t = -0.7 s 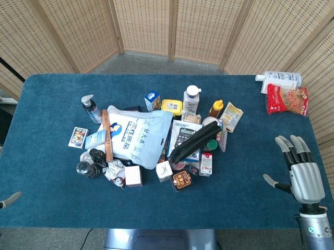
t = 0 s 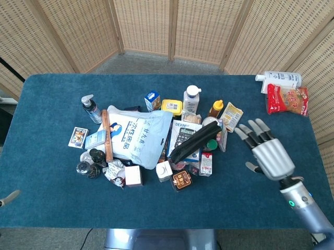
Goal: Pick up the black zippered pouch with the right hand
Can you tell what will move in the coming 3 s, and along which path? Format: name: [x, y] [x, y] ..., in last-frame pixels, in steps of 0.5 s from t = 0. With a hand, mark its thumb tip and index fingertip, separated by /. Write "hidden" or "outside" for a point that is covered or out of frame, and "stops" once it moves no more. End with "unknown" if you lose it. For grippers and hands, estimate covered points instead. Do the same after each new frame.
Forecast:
black zippered pouch: [195, 142] [195, 142] [195, 142] [195, 143] [197, 146] [208, 144] [213, 141]
pack of colored markers: [222, 135] [222, 135] [222, 135] [222, 135] [225, 136] [238, 140] [243, 145]
right hand: [246, 164]/[235, 129] [216, 159]/[195, 133] [191, 163]/[172, 138] [182, 162]/[166, 142] [183, 161]/[173, 154] [190, 160]/[181, 152] [194, 162]/[182, 153]

